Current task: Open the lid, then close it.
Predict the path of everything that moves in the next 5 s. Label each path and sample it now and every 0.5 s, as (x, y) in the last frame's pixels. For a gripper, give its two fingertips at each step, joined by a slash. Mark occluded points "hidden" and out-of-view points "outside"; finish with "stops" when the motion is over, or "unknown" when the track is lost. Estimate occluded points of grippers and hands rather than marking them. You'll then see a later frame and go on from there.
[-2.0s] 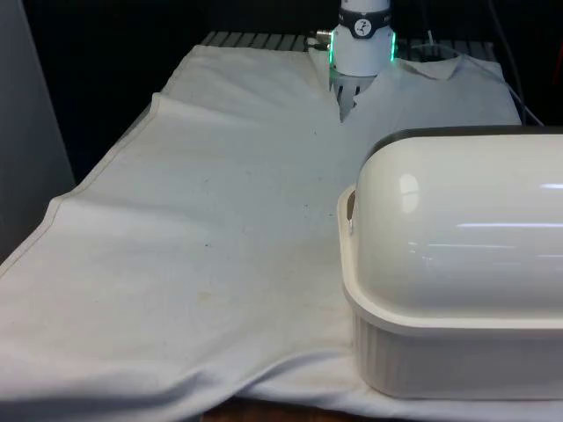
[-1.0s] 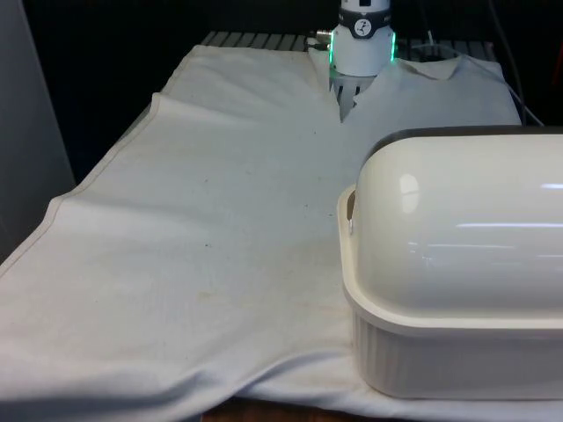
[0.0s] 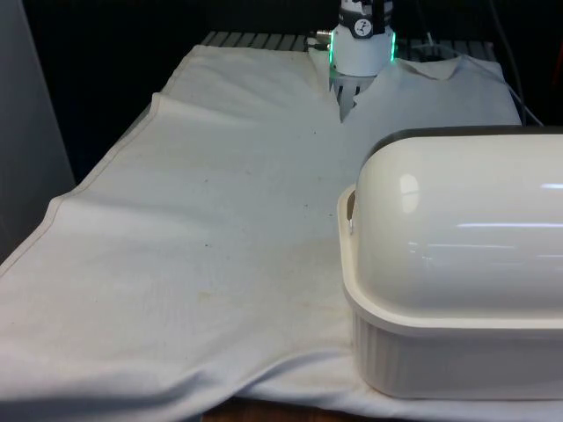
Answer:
black robot gripper: (376, 34)/(382, 33) (384, 54)/(390, 53) (392, 73)/(398, 72) (403, 94)/(409, 93) (416, 113)/(423, 111) (430, 125)/(436, 123) (450, 141)/(456, 139) (463, 151)/(469, 150) (473, 157)/(479, 156) (481, 162)/(487, 161) (484, 164)/(490, 163)

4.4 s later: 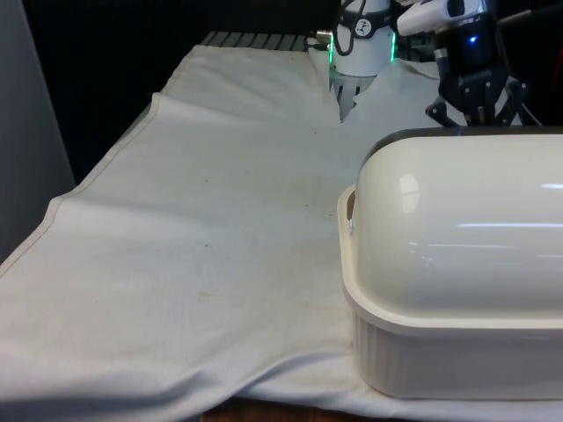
translucent gray lid with copper handle: (493, 156) (493, 158) (494, 160) (495, 160) (496, 157) (499, 158) (504, 161) stops
black robot gripper: (480, 162)/(486, 161) (483, 164)/(489, 163) (486, 166)/(492, 165) (492, 163)/(498, 162) (510, 145)/(516, 144) (529, 139)/(536, 138) (549, 141)/(556, 139) (561, 121)/(561, 119) (561, 104)/(561, 102) (561, 98)/(561, 97) (554, 107)/(561, 105)

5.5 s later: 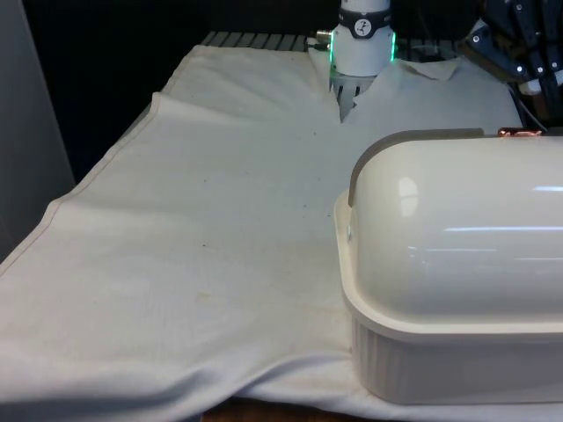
translucent gray lid with copper handle: (505, 161) (505, 161) (505, 160) (504, 159) (501, 155) (498, 155) (493, 158) stops
black robot gripper: (552, 119)/(560, 117) (561, 128)/(561, 127) (559, 135)/(561, 133) (556, 142)/(561, 140) (547, 141)/(554, 139) (533, 140)/(540, 139) (520, 142)/(526, 141) (506, 137)/(512, 136) (485, 142)/(491, 142) (466, 147)/(472, 146) (448, 151)/(454, 151)

